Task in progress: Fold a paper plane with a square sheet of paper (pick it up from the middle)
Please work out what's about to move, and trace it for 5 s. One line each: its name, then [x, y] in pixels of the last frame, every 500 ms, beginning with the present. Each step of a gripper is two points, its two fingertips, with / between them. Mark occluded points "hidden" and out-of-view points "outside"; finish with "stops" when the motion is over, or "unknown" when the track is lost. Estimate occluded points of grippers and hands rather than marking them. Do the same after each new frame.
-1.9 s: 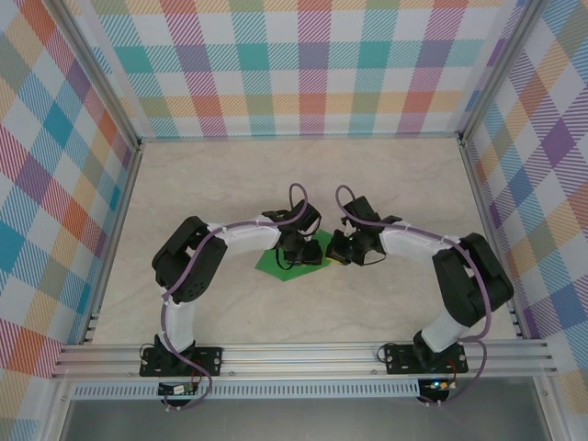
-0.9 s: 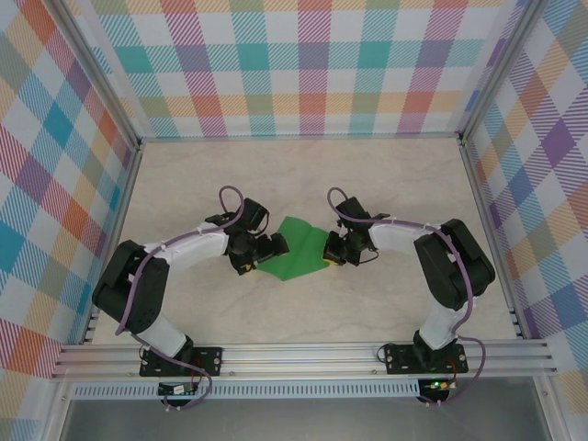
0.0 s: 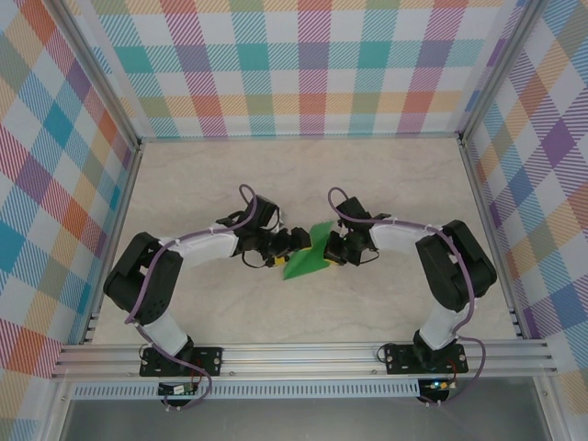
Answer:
green paper sheet: [308, 251] [313, 257] [313, 260] [295, 263] [285, 267] [284, 267] [283, 261] [280, 254] stops
robot's left gripper: [290, 259]/[310, 248] [304, 259]/[321, 251] [309, 255]/[319, 251] [293, 256]/[301, 253] [280, 255]/[289, 252] [284, 258]/[290, 256] [275, 242]/[279, 239] [275, 242]/[281, 238] [273, 254]/[277, 251] stops
robot's right gripper: [327, 258]/[327, 258] [349, 241]/[353, 243] [341, 245]/[343, 246] [338, 249]/[340, 251] [324, 263]/[329, 265] [320, 264]/[327, 267] [312, 269]/[321, 273] [302, 266]/[312, 271] [298, 270]/[307, 274] stops

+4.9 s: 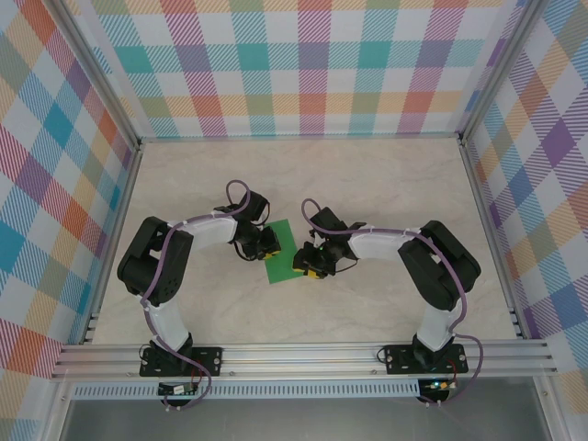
green paper sheet: [280, 251] [280, 251] [279, 250] [282, 250] [288, 251] [309, 266] [309, 268] [307, 268] stops
robot's left gripper: [273, 254]/[276, 252] [273, 254]/[276, 252] [273, 254]/[276, 252] [273, 254]/[276, 252] [282, 253]/[288, 249] [302, 259]/[306, 257] [298, 261]/[303, 259] [298, 262]/[301, 260] [297, 251]/[301, 250] [293, 257]/[296, 255] [292, 258]/[296, 257]
robot's right gripper: [295, 270]/[304, 274] [296, 269]/[305, 272] [288, 268]/[296, 271] [284, 262]/[291, 265] [300, 268]/[300, 268] [325, 282]/[325, 282] [324, 282]/[329, 285] [324, 279]/[325, 279] [307, 272]/[307, 272] stops

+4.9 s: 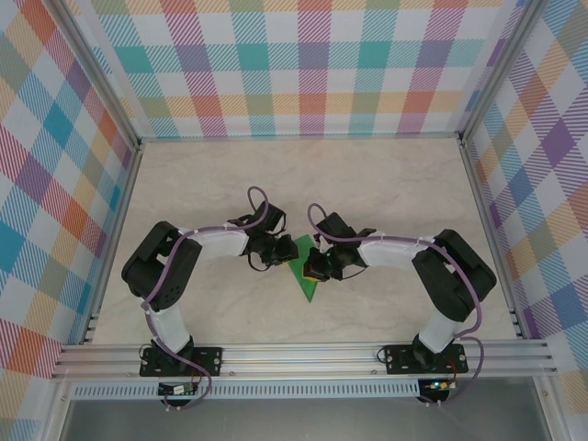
robot's left gripper: [292, 258]/[296, 257] [292, 258]/[296, 257] [293, 259]/[296, 257] [293, 259]/[296, 257] [293, 259]/[296, 257] [293, 259]/[296, 257] [293, 259]/[296, 257] [286, 253]/[290, 251] [290, 252]/[293, 251] [298, 265]/[298, 265] [300, 270]/[300, 270]

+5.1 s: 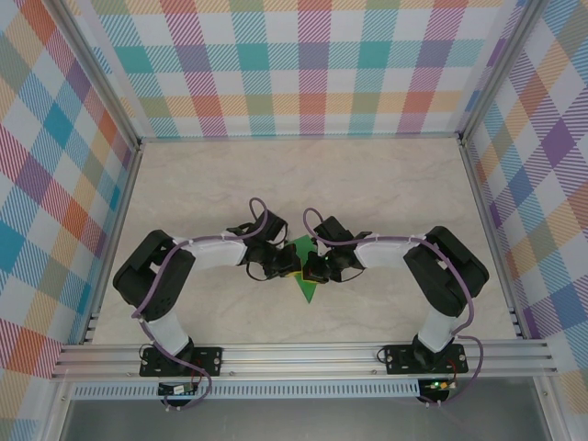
robot's right gripper: [305, 280]/[305, 280] [304, 279]/[305, 279] [305, 271]/[305, 271] [313, 276]/[313, 276] [313, 270]/[313, 270] [317, 263]/[317, 263] [323, 254]/[324, 254] [313, 281]/[313, 281] [311, 291]/[311, 291] [312, 295]/[312, 295] [314, 298]/[314, 298]

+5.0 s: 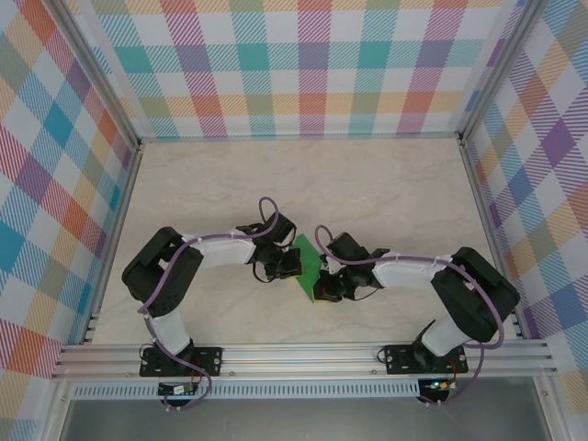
robot's left gripper: [298, 274]/[298, 274] [298, 274]/[298, 274] [298, 274]/[298, 274] [298, 274]/[298, 274] [299, 260]/[299, 260] [298, 273]/[298, 273] [308, 285]/[308, 285] [306, 287]/[306, 287] stops
robot's right gripper: [314, 298]/[314, 298] [311, 301]/[311, 302] [312, 292]/[312, 292] [310, 280]/[310, 280] [309, 281]/[309, 281] [307, 276]/[307, 276] [310, 280]/[310, 280] stops

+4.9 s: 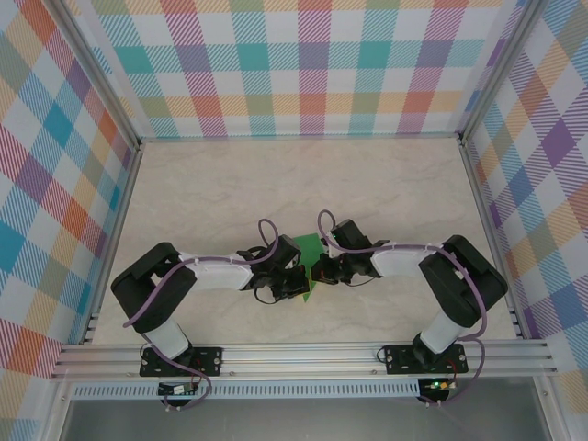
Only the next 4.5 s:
robot's left gripper: [307, 292]/[307, 292] [306, 292]/[306, 292] [304, 292]/[304, 292] [301, 290]/[301, 290] [307, 283]/[307, 283] [300, 290]/[300, 290] [289, 294]/[290, 294] [303, 265]/[305, 265] [292, 263]/[292, 263] [292, 263]/[292, 263]
robot's right gripper: [311, 278]/[311, 278] [313, 279]/[313, 279] [329, 255]/[329, 255] [312, 266]/[312, 266] [311, 272]/[311, 272] [311, 272]/[311, 272] [311, 271]/[312, 271] [315, 242]/[327, 249] [316, 250]/[329, 258] [316, 252]/[329, 260]

